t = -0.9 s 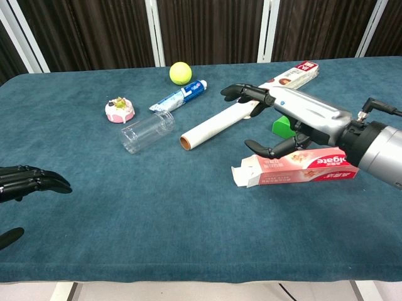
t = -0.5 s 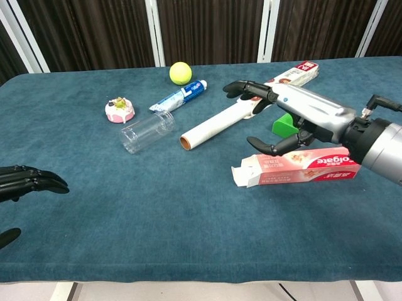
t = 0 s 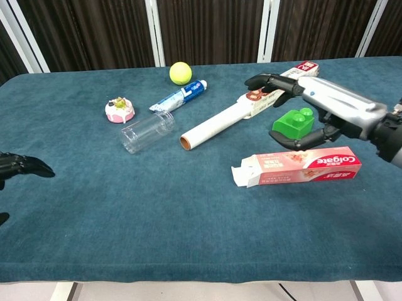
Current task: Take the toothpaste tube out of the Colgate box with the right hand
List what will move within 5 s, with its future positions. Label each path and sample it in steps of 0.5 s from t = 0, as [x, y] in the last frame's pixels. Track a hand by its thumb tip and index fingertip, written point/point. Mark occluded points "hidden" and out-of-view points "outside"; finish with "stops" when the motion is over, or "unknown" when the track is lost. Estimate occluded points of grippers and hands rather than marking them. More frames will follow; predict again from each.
pink Colgate box: [300, 167] [300, 167] [300, 167] [300, 167] [300, 167] [300, 165] [326, 142] [370, 120] [397, 82] [396, 116] [363, 196]
left robot hand: [8, 216]/[54, 175] [0, 176]/[6, 131] outside outside outside [0, 176]/[2, 130] [0, 177]/[4, 132] [0, 178]/[7, 133] [0, 180]/[8, 134] stops
right robot hand: [271, 133]/[246, 83] [327, 143]/[300, 102] [355, 167]/[330, 127] [342, 171]/[320, 136] [326, 174]/[307, 144] [322, 176]/[312, 150] [347, 152]/[333, 125] [394, 129]/[375, 104] outside outside [388, 223]/[358, 191]

